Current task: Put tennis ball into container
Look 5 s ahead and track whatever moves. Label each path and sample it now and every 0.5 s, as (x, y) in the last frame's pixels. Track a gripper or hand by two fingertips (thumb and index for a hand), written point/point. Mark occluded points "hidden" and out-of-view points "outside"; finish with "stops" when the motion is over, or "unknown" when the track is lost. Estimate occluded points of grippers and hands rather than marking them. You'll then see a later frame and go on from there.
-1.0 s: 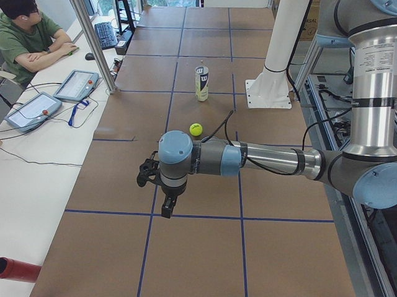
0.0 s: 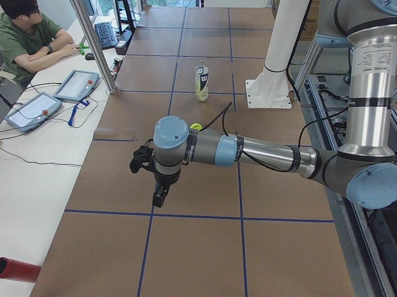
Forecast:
yellow tennis ball: (196, 129) hidden hidden hidden hidden hidden (196, 129) (196, 129) (195, 125) (191, 107) (189, 90)
black robot gripper: (157, 207)/(159, 200) (161, 186)/(163, 179) (165, 166)/(167, 159) (171, 150)/(172, 142) (180, 144)/(181, 136) (188, 138)/(189, 130) (194, 135)/(194, 127) (196, 135)/(197, 127) (198, 131)/(198, 123) (195, 114)/(195, 106) (192, 96)/(193, 88)
human hand on the left: (33, 53)/(27, 58) (35, 54)/(30, 58) (37, 55)/(33, 59) stops

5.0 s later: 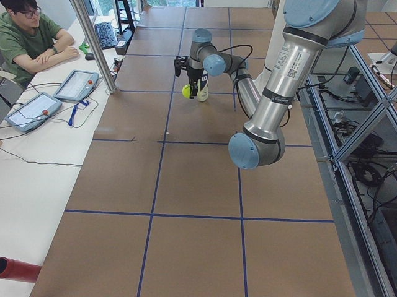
yellow tennis ball: (189, 92) (191, 71) (196, 66) (200, 63) (201, 71) stops
black robot gripper: (192, 98)/(192, 90) (195, 78)/(195, 70) (199, 72)/(199, 64) (204, 68)/(204, 61) (206, 69)/(206, 61) (193, 79)/(194, 72) (175, 95)/(176, 88) (171, 127)/(172, 120) (177, 167)/(177, 159) (182, 206)/(182, 199) (182, 219)/(183, 212)

